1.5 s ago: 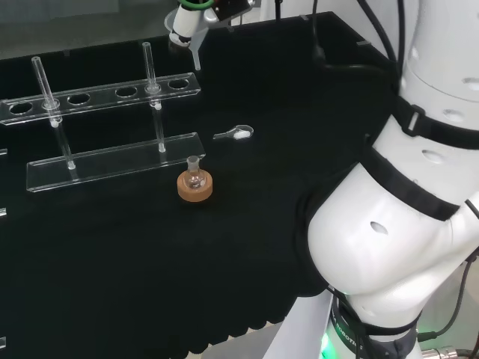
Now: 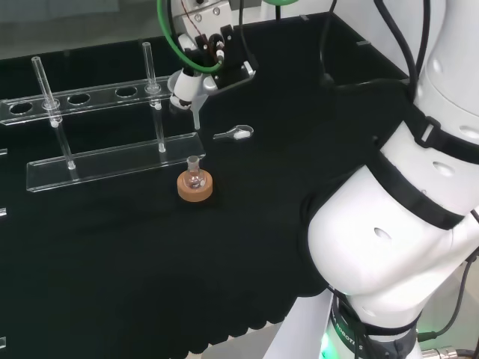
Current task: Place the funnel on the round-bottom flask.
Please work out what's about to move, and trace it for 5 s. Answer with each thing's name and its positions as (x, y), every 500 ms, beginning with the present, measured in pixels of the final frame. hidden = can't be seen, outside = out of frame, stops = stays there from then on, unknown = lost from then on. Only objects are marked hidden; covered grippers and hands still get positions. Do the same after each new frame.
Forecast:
translucent plastic funnel: (189, 91) (185, 109) (181, 118) (186, 124) (188, 130) (184, 134) (180, 138) (178, 141) (181, 141) (184, 141) (185, 141)
robot's hand: (186, 94) (181, 111) (178, 119) (182, 124) (183, 129) (181, 135) (175, 140) (174, 143) (176, 143) (183, 145) (187, 143)

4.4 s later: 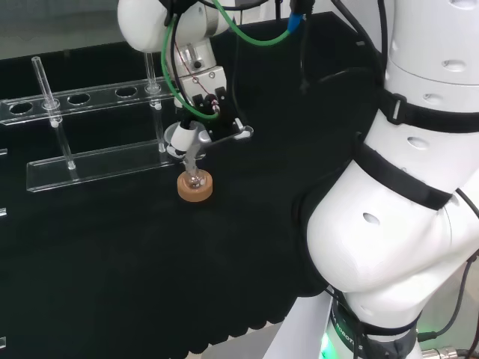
robot's hand: (180, 144) (186, 142) (186, 143) (182, 143) (180, 143) (177, 143) (178, 143) (179, 144) (182, 144) (184, 142) (191, 142)

